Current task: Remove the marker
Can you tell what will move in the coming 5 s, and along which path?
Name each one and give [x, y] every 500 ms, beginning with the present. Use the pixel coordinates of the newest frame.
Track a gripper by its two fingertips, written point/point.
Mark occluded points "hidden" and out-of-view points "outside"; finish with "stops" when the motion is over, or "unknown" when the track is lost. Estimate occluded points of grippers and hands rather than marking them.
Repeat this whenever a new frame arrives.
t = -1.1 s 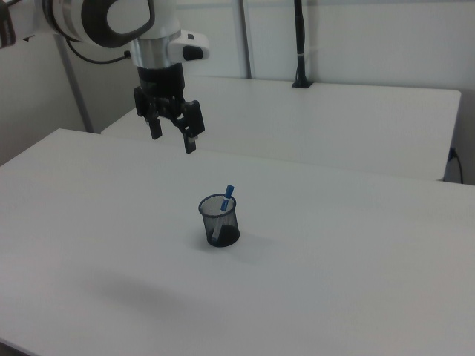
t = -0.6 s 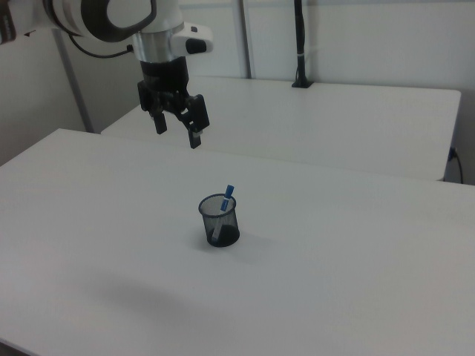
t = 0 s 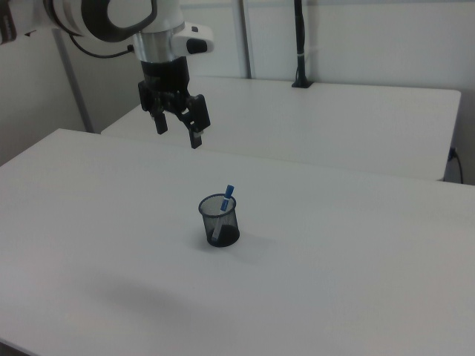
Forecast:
blue and white marker: [223, 213] [223, 213] [223, 213] [223, 213] [223, 213] [223, 213] [223, 213] [223, 213] [223, 203] [224, 185] [226, 167]
gripper: [197, 145]/[165, 133] [198, 145]/[166, 133] [211, 145]/[180, 133] [231, 151]/[205, 138] [235, 174]/[213, 164] [233, 186]/[218, 180] [236, 188]/[223, 184] [234, 189]/[227, 187] [233, 189]/[228, 187] [236, 172]/[231, 171] [233, 140]/[228, 139]

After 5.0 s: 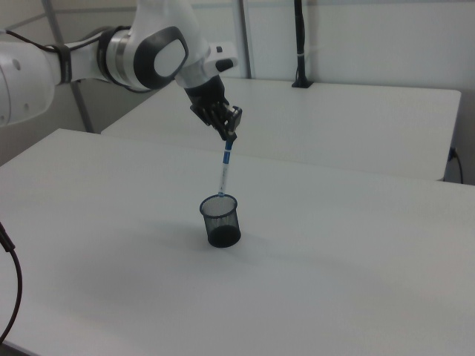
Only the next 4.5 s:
blue and white marker: [226, 167] [205, 172] [183, 187] [159, 215] [145, 234] [143, 241] [140, 247] stops
gripper: [234, 140]/[228, 139] [225, 140]/[220, 138] [184, 156]/[179, 154] [161, 193]/[156, 192] [157, 215]/[151, 214] [159, 228]/[149, 226] [178, 189]/[151, 184] [190, 151]/[161, 142] [202, 149]/[171, 139] unknown

